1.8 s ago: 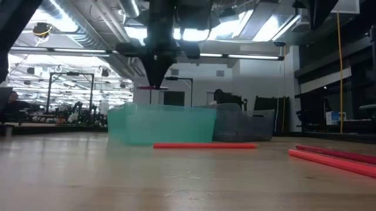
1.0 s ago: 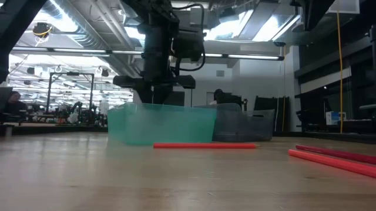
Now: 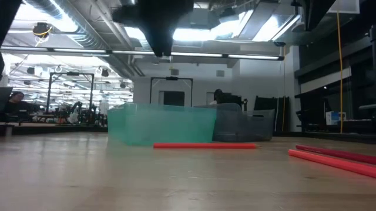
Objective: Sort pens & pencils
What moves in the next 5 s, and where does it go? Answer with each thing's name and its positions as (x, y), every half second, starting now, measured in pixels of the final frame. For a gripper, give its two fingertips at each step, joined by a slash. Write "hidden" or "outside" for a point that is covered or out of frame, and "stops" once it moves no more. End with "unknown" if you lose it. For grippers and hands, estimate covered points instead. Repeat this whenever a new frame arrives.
bright red pencil: (206, 145) (206, 145) (206, 145) (206, 145) (206, 145) (206, 145) (201, 145) (198, 146) (199, 147) (200, 145) (200, 140)
robot's left gripper: (160, 59)/(166, 58) (132, 102)/(134, 103) (191, 119)/(192, 120) (210, 124)/(212, 125) (210, 138)/(212, 138) (210, 138)/(212, 139) (209, 149)/(211, 150) (208, 153)/(210, 154) (208, 156)/(210, 156) (216, 151)/(217, 151) (218, 141)/(219, 141)
robot's right gripper: (313, 31)/(310, 33) (265, 3)/(262, 6) outside outside outside outside outside outside stops

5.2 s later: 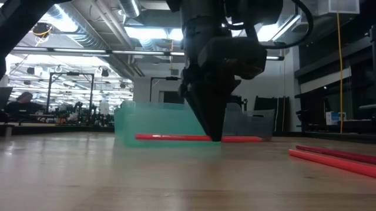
bright red pencil: (200, 138) (192, 117) (183, 96) (176, 80) (178, 83) (180, 80) (157, 86) hidden hidden hidden hidden
robot's left gripper: (214, 141)/(215, 141) (221, 125)/(222, 125) (211, 87)/(212, 87) (187, 85)/(188, 85) (185, 92)/(187, 92) (184, 86)/(186, 87) (158, 91)/(161, 92) (165, 113)/(169, 113) (163, 113)/(168, 115) (183, 66)/(190, 65) (252, 55)/(258, 51)

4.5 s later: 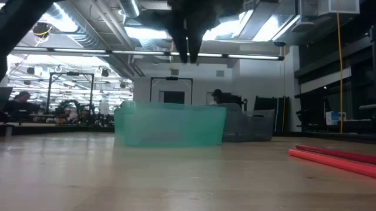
robot's left gripper: (183, 66)/(190, 65) (252, 55)/(258, 51) (328, 16)/(334, 10) (242, 67)/(242, 67) (247, 105)/(244, 107) (276, 87)/(272, 89) (263, 52)/(262, 52) (191, 78)/(189, 79) (189, 78)/(188, 78) (146, 58)/(146, 58) (147, 47)/(147, 47)
robot's right gripper: outside outside outside outside outside outside outside outside outside outside (325, 62)/(326, 67)

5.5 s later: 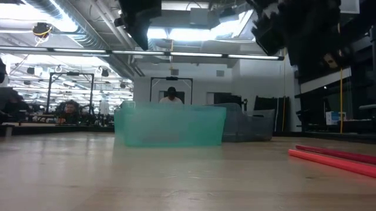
dark red pencil: (340, 154) (340, 154) (340, 154) (340, 154) (340, 154) (340, 154) (334, 153) (329, 153) (321, 151) (309, 140) (290, 98)
robot's left gripper: (146, 49)/(146, 49) (146, 48)/(148, 48) (146, 48)/(147, 49) (146, 49)/(147, 49) (146, 48)/(147, 48) (147, 46)/(149, 46) (148, 46)/(149, 46) (148, 46)/(148, 46) (148, 46)/(149, 46) (143, 47)/(144, 47) (137, 47)/(137, 47)
robot's right gripper: (293, 68)/(300, 76) (310, 85)/(318, 91) (333, 129)/(352, 135) (358, 178)/outside (348, 181)/(367, 183) (349, 184)/(358, 184) (342, 185)/(350, 185) (337, 182)/(341, 182) (328, 174)/(331, 174) (311, 150)/(314, 150) (290, 117)/(293, 118)

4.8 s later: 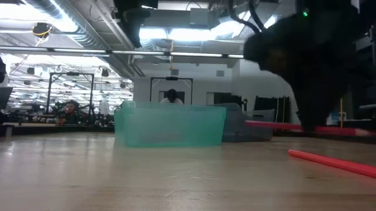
dark red pencil: (309, 128) (261, 53) (182, 74) (166, 91) hidden hidden hidden hidden hidden hidden hidden
robot's left gripper: (137, 47)/(138, 47) (135, 46)/(135, 46) (133, 46)/(134, 47) (125, 36)/(126, 37) (121, 28)/(122, 28) stops
robot's right gripper: (304, 138)/(306, 139) (254, 65)/(257, 67) (184, 75)/(186, 77) (171, 93)/(173, 94) (164, 118)/(166, 119) (159, 115)/(163, 118) (155, 94)/(161, 99) (217, 70)/(224, 74) (268, 115)/(283, 115) (305, 145)/(323, 141) (299, 146)/(316, 141)

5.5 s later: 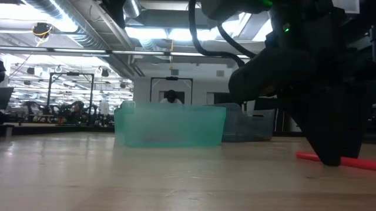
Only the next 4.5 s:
bright red pencil: (341, 161) (341, 161) (339, 162) (326, 156) (324, 143) (317, 145) (307, 159) (297, 173) (293, 178) (293, 178)
robot's left gripper: (123, 27)/(124, 28) (123, 27)/(124, 28) (123, 27)/(123, 28) (123, 27)/(123, 28) (123, 27)/(123, 28) (123, 27)/(123, 28) (120, 21)/(121, 21) (118, 17)/(119, 18) (120, 21)/(121, 21) (120, 21)/(121, 22)
robot's right gripper: (329, 184)/(347, 177) (334, 186)/(350, 180) (335, 182)/(336, 181) (300, 157)/(301, 157) (304, 153)/(305, 153) (258, 95)/(258, 95) (194, 80)/(194, 80) (182, 49)/(184, 50) (205, 51)/(225, 61) (225, 111)/(255, 121)

